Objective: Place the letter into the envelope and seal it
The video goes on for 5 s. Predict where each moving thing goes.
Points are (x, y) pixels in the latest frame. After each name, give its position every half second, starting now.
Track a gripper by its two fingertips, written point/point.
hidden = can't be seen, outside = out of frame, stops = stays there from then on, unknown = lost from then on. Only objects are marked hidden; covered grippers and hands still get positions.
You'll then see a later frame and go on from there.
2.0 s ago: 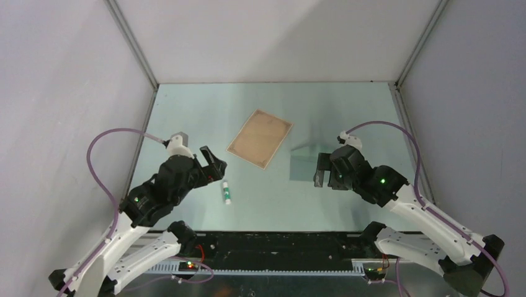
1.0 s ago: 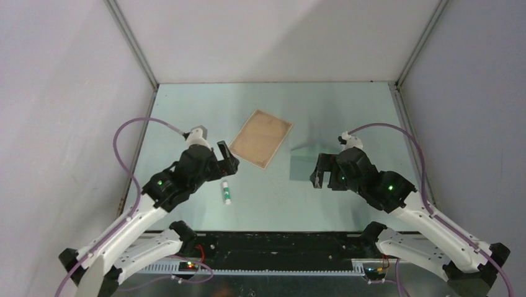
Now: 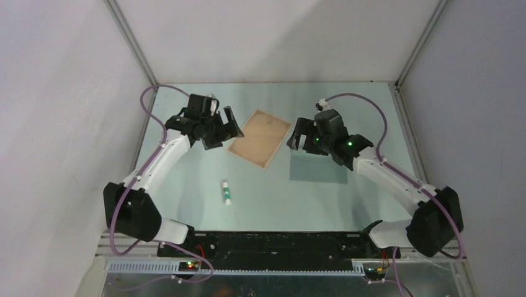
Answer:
tan letter sheet: (261, 139) (261, 139) (261, 139) (261, 139) (261, 139) (257, 136) (253, 133) (252, 133) (251, 133) (248, 133) (246, 133)
robot's left gripper: (222, 144)/(242, 135) (224, 147)/(243, 138) (223, 158)/(242, 149) (224, 159)/(243, 150) (232, 152)/(249, 141) (232, 151)/(247, 137) (232, 151)/(247, 137) (236, 127)/(248, 113) (237, 125)/(249, 111) (239, 128)/(252, 115) (234, 122)/(249, 111)
robot's right gripper: (287, 143)/(308, 147) (280, 149)/(299, 152) (268, 167)/(285, 168) (281, 160)/(298, 164) (269, 145)/(282, 153) (264, 136)/(274, 146) (262, 131)/(271, 143) (269, 129)/(279, 142) (269, 125)/(278, 138) (260, 124)/(269, 136) (266, 128)/(275, 141)

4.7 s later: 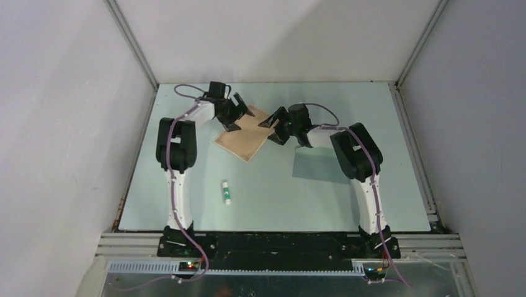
tan letter sheet: (246, 133) (246, 133) (246, 133) (254, 139) (260, 145) (263, 148) (263, 147) (263, 145) (261, 148) (256, 146) (259, 131)
robot's left gripper: (241, 128)/(254, 116) (222, 111)/(239, 102) (226, 115)/(242, 108) (242, 125)/(256, 118) (246, 132)/(258, 123) (252, 136)/(261, 127) (256, 130)/(262, 120) (257, 117)/(256, 109) (257, 135)/(260, 130) (256, 143)/(256, 143) (255, 115)/(255, 115)
robot's right gripper: (259, 126)/(268, 137) (267, 128)/(276, 141) (265, 130)/(274, 142) (265, 134)/(274, 146) (270, 142)/(278, 155) (272, 144)/(280, 157) (273, 146)/(282, 158) (273, 146)/(282, 158) (273, 146)/(282, 158) (275, 146)/(284, 159) (304, 133)/(316, 142)

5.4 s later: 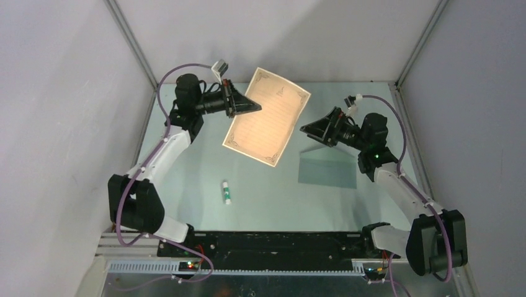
tan letter sheet: (267, 117) (276, 113) (289, 107) (307, 101) (305, 107) (301, 108) (291, 112) (284, 118) (277, 125) stops
robot's left gripper: (262, 107)/(262, 107) (268, 103)/(268, 103) (270, 106)/(271, 103) (249, 107)/(257, 96) (267, 111)/(268, 101) (277, 107)/(277, 107) (274, 108)/(274, 108) (269, 113)/(269, 113) (269, 118)/(269, 118) stops
robot's right gripper: (301, 128)/(307, 134) (290, 132)/(292, 131) (290, 126)/(290, 126) (316, 110)/(316, 110) (309, 111)/(309, 111) (307, 112)/(307, 112) (325, 109)/(328, 122) (318, 109)/(314, 120) (307, 116)/(300, 123) (302, 119)/(296, 127) (301, 122)/(297, 125)

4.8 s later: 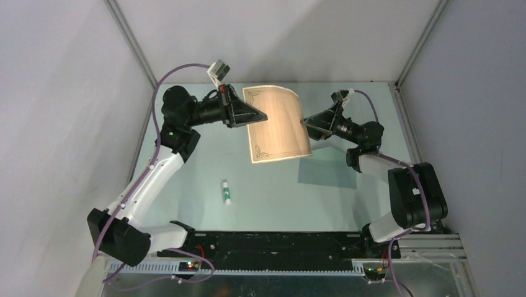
tan letter sheet: (279, 123) (280, 126) (277, 138) (274, 151) (272, 161) (270, 164) (269, 168) (276, 167) (274, 167) (265, 170) (262, 171)
robot's left gripper: (268, 116)/(268, 116) (267, 121)/(267, 121) (260, 123)/(260, 123) (256, 144)/(256, 144) (264, 155)/(264, 155) (264, 165)/(265, 164) (250, 173)/(265, 169) (237, 168)/(255, 167) (255, 162)/(255, 162) stops
robot's right gripper: (302, 120)/(296, 126) (300, 123)/(299, 124) (301, 125)/(301, 125) (293, 139)/(293, 139) (271, 157)/(271, 157) (274, 162)/(274, 162) (286, 164)/(286, 164) (294, 158)/(294, 158) (290, 155)/(290, 155) (276, 161)/(276, 161) (260, 163)/(260, 163)

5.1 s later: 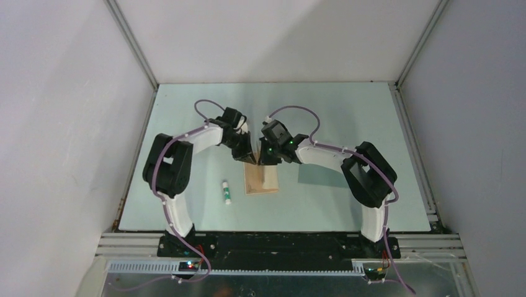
robot's left gripper: (256, 163)/(256, 163) (246, 162)/(246, 162) (247, 167)/(247, 167) (247, 167)/(247, 167) (247, 167)/(247, 167) (247, 167)/(247, 167) (243, 169)/(243, 169) (247, 169)/(247, 169) (253, 151)/(253, 151) (252, 156)/(252, 156) (251, 156)/(251, 156)
robot's right gripper: (259, 163)/(259, 163) (260, 162)/(260, 162) (256, 164)/(256, 164) (249, 166)/(262, 167) (252, 166)/(255, 166) (255, 166)/(255, 166) (253, 165)/(253, 165) (253, 165)/(253, 165) (253, 165)/(253, 165) (253, 165)/(253, 165) (265, 144)/(275, 144)

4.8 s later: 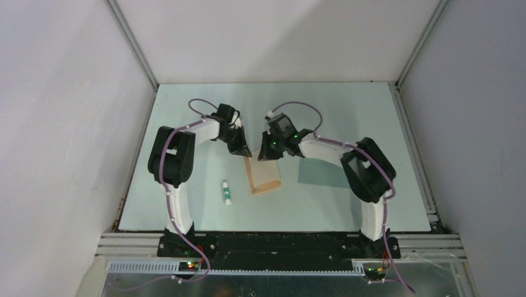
robot's left gripper: (251, 156)/(251, 156) (251, 156)/(251, 156) (251, 156)/(251, 156) (251, 156)/(251, 156) (245, 156)/(246, 156) (237, 160)/(237, 160) (241, 167)/(241, 167) (244, 167)/(244, 167) (243, 167)/(243, 167) (253, 162)/(253, 162) (251, 167)/(251, 167)
robot's right gripper: (259, 158)/(260, 158) (275, 156)/(289, 160) (271, 161)/(278, 166) (270, 164)/(275, 168) (271, 167)/(273, 169) (270, 167)/(273, 169) (267, 167)/(271, 169) (263, 165)/(268, 167) (267, 167)/(267, 167) (267, 167)/(267, 167) (269, 160)/(280, 164)

